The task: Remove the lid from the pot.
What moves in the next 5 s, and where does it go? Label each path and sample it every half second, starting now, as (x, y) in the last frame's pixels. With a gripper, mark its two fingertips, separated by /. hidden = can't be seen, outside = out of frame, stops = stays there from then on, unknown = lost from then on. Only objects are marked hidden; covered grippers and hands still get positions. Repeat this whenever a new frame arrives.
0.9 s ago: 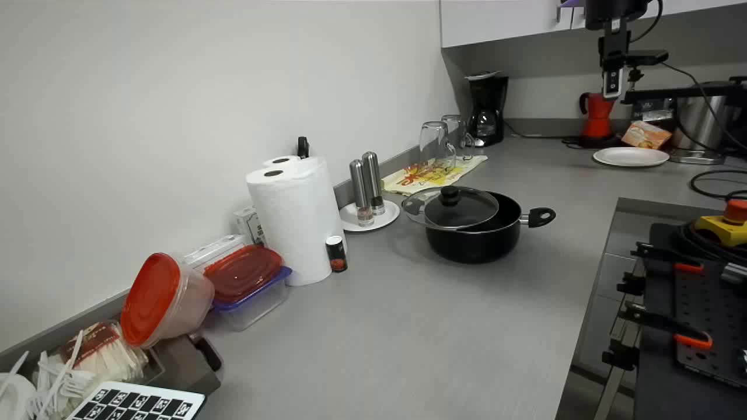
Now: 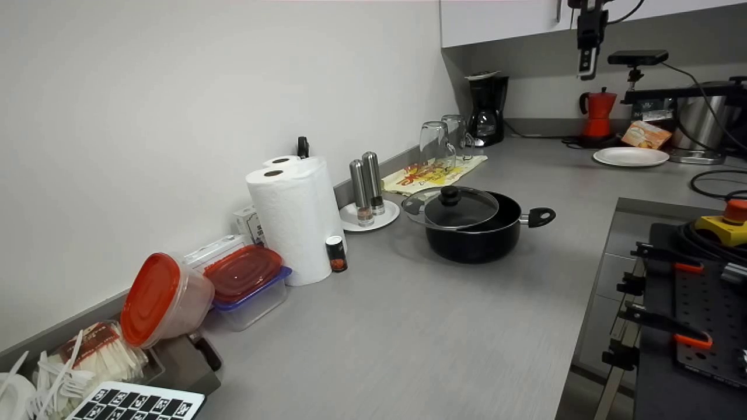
gripper: (587, 80)/(584, 77) (526, 56)/(514, 54) (481, 101)/(463, 106) (472, 143)/(452, 151) (459, 158)/(437, 163) (454, 168)/(432, 172) (465, 188)/(442, 195) (466, 186)/(444, 192) (465, 188)/(447, 194) (468, 183)/(445, 192) (466, 179)/(444, 190)

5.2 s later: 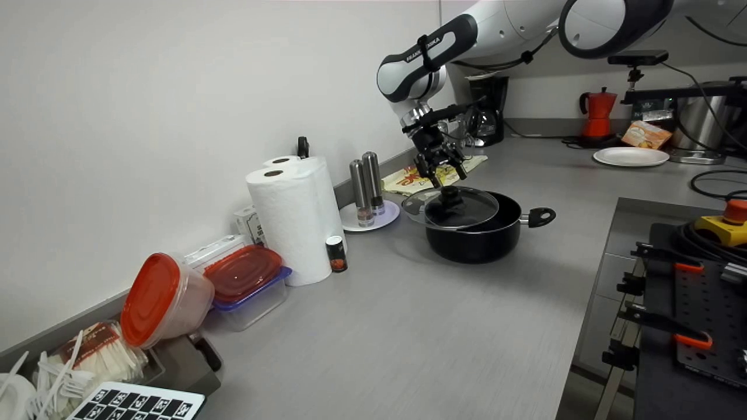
glass lid with black knob: (452, 207) (452, 206) (456, 205) (455, 197) (444, 152) (416, 152) (413, 206) (409, 260) (407, 298) (407, 310) (416, 313)
gripper: (466, 179)/(444, 190) (468, 185)/(447, 196) (467, 190)/(455, 196) (466, 182)/(454, 187) (460, 132)/(450, 136) (425, 130)/(418, 133) (411, 188)/(408, 197) (419, 253)/(419, 267) (406, 268)/(405, 283) (412, 284)/(411, 300) (420, 282)/(419, 301)

